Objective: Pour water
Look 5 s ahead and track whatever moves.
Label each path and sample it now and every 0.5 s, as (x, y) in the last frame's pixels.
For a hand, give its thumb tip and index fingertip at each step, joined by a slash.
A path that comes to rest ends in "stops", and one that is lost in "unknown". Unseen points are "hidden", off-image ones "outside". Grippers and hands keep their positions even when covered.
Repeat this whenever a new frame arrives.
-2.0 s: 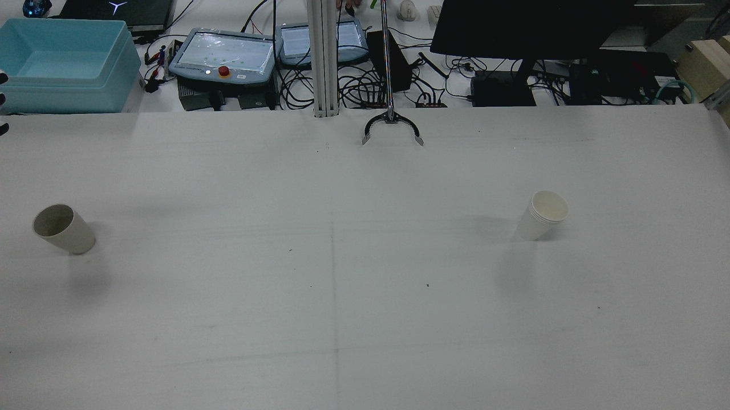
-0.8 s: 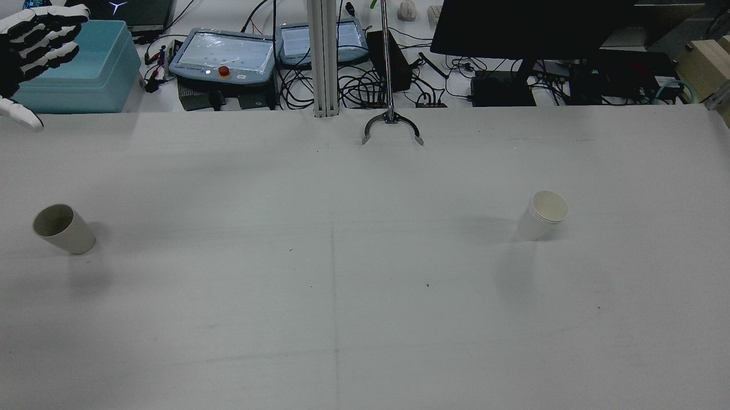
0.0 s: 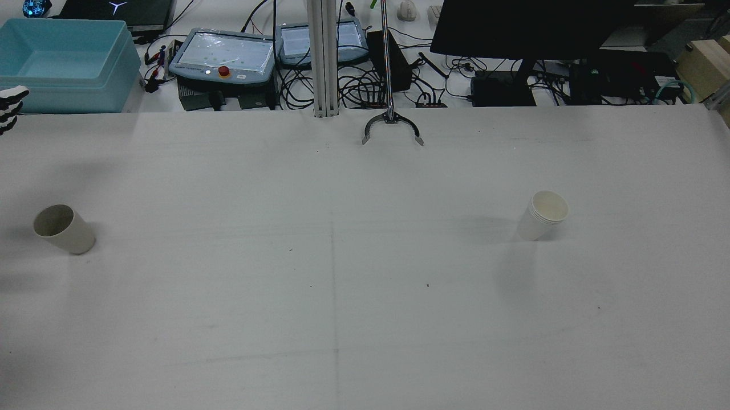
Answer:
grayish paper cup: (64, 229) (64, 229) (64, 229) (64, 229) (64, 229) (64, 229) (64, 229) (64, 229) (62, 230) (56, 233) (46, 218)
left robot hand: (0, 191)/(27, 90) (5, 215)/(28, 116) (12, 224)/(32, 131) (17, 235)/(36, 143) (21, 247)/(41, 153) (27, 264)/(51, 168) (33, 272)/(63, 175) (53, 265)/(83, 172) (62, 264)/(89, 181) (69, 266)/(79, 217) (68, 241)/(74, 208)

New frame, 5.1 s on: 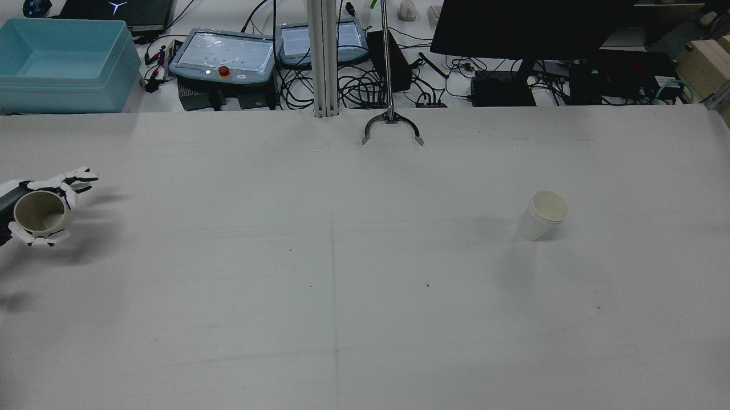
grayish paper cup: (43, 214) (36, 192) (30, 190) (24, 188) (18, 185) (12, 178) stops
left robot hand: (67, 235)/(73, 205) (47, 222)/(70, 186) (37, 217)/(64, 184) (27, 212)/(59, 183) (16, 209)/(51, 180) (8, 213)/(40, 170) (35, 203)/(40, 170) (27, 202)/(39, 169) (25, 200)/(39, 168) (28, 197)/(40, 167) (30, 194)/(43, 166)
right robot hand: outside (709, 143)/(703, 88) (687, 151)/(685, 94) (666, 159)/(666, 99) (648, 166)/(650, 103) (648, 164)/(649, 102) (647, 164)/(647, 103) (645, 167)/(644, 108) (617, 162)/(613, 105) (589, 161)/(597, 103) (573, 177)/(607, 114)

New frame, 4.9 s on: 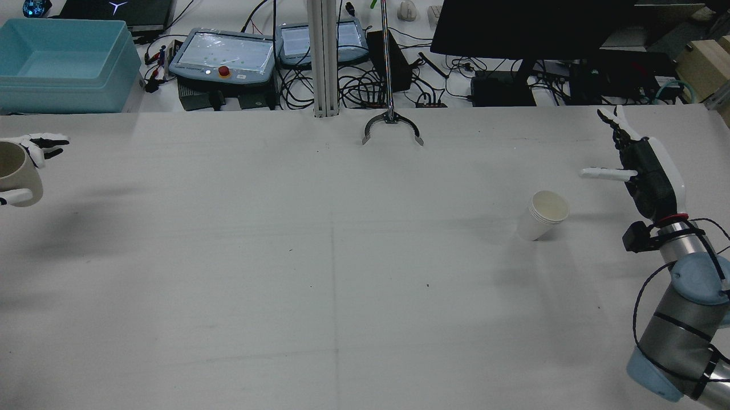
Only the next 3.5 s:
right robot hand: (582, 172)/(617, 107) (549, 194)/(579, 134) (543, 213)/(571, 154) (537, 233)/(563, 173) (534, 239)/(560, 180) (538, 232)/(564, 174) (534, 227)/(561, 170) (524, 229)/(538, 190)

